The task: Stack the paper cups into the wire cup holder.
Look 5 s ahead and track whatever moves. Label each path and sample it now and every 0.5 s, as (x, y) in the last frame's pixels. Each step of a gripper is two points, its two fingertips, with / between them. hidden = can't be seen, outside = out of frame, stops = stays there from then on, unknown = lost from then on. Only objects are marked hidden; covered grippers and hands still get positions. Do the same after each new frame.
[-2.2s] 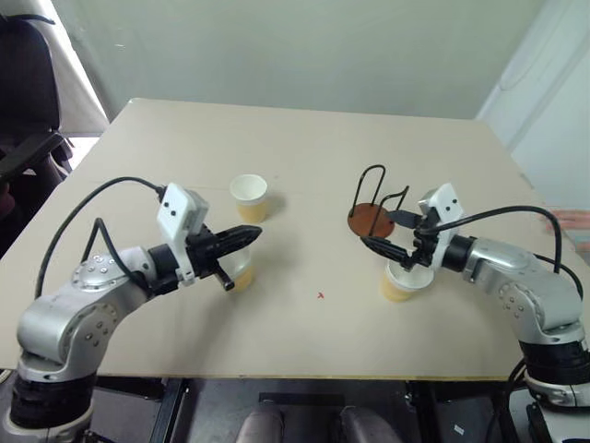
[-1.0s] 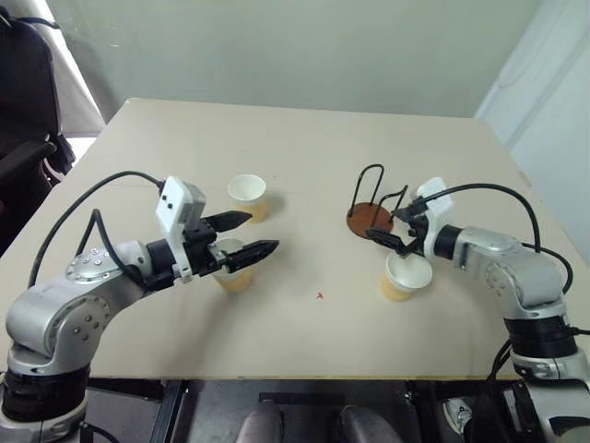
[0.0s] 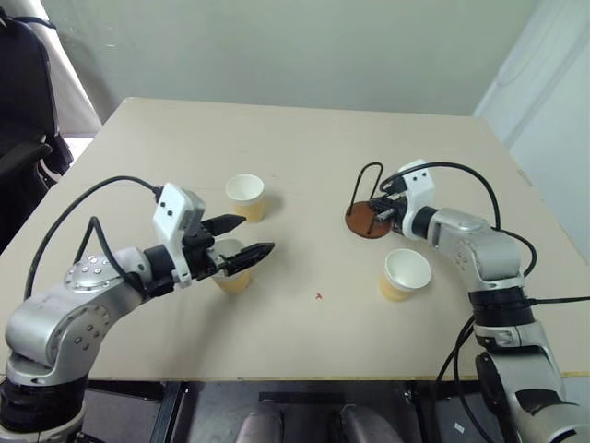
wire cup holder with wooden base: (373, 206) (338, 238) (310, 274) (309, 290) stops
yellow and white paper cup: (406, 275) (406, 275) (406, 275) (406, 275) (406, 275) (406, 275) (406, 275) (406, 275) (405, 276) (400, 268) (359, 230)
left gripper: (246, 218)/(275, 245) (247, 216)/(276, 242) (249, 215)/(277, 242) (251, 214)/(279, 242) (252, 214)/(279, 242) (254, 214)/(280, 241) (243, 220)/(266, 252) (241, 243)/(254, 286) (243, 252)/(253, 301) (242, 248)/(254, 295) (243, 247)/(255, 294)
right gripper: (373, 198)/(368, 204) (342, 234)/(340, 238) (318, 271)/(317, 276) (316, 288)/(315, 294) (320, 280)/(317, 308) (338, 270)/(337, 311) (380, 269)/(386, 315) (402, 269)/(408, 315) (402, 277)/(403, 305) (401, 277)/(396, 287) (373, 231)/(361, 247)

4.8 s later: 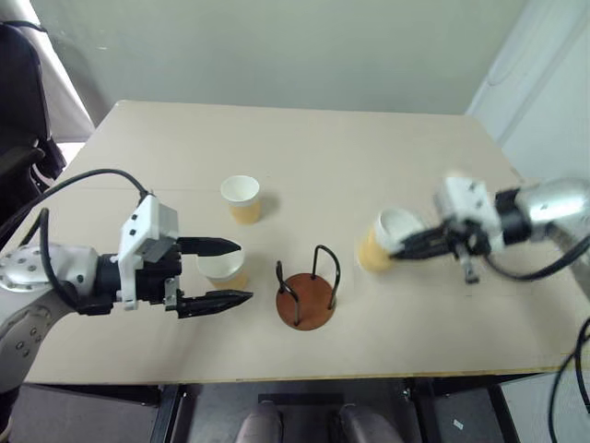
yellow and white paper cup: (388, 240) (314, 215) (322, 257) (317, 265) (314, 286) stops
yellow and white paper cup: (225, 267) (225, 267) (225, 267) (225, 267) (225, 267) (225, 267) (225, 271) (237, 248) (294, 168) (314, 243) (312, 259)
left gripper: (242, 247)/(254, 294) (246, 246)/(258, 293) (246, 250)/(258, 296) (243, 248)/(256, 293) (230, 242)/(243, 288) (234, 261)/(238, 305) (236, 273)/(241, 302) (239, 254)/(251, 269) (279, 168)/(303, 199) (306, 245)/(314, 272) (310, 261)/(305, 288)
right gripper: (399, 243)/(389, 257) (333, 212)/(319, 233) (333, 258)/(325, 275) (330, 253)/(325, 274) (348, 197)/(353, 247) (393, 189)/(402, 236) (397, 214)/(405, 265) (399, 218)/(406, 269) (402, 214)/(407, 265) stops

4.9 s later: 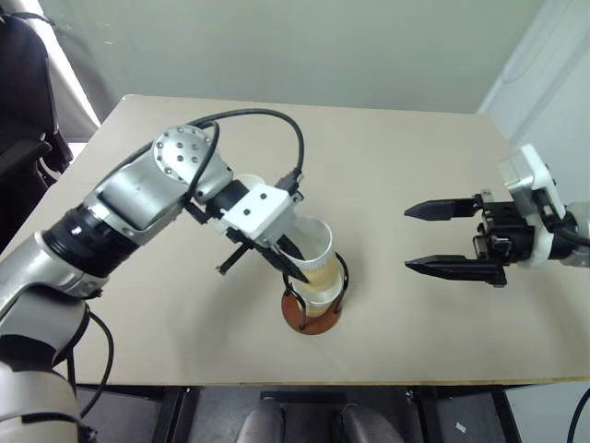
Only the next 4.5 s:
yellow and white paper cup: (311, 254) (316, 281) (316, 281) (324, 283) (324, 283) (324, 283) (324, 283) (324, 283) (323, 284) (317, 284)
yellow and white paper cup: (247, 197) (247, 197) (247, 197) (255, 197) (262, 176) (289, 145) (307, 244) (313, 249) (324, 274) (317, 278)
left gripper: (304, 259)/(309, 282) (331, 267)/(288, 312) (234, 154)/(236, 195) (254, 189)/(250, 226) (257, 175)/(263, 201) (274, 149)/(292, 177) (293, 246)/(299, 274) (301, 251)/(303, 277) (315, 254)/(288, 281) (313, 210)/(286, 258)
right gripper: (404, 213)/(405, 263) (404, 216)/(405, 266) (405, 216)/(407, 267) (404, 218)/(403, 268) (407, 214)/(406, 265) (409, 211)/(408, 262) (423, 236)/(428, 292) (425, 236)/(427, 293) (423, 232)/(424, 287) (419, 241)/(422, 295)

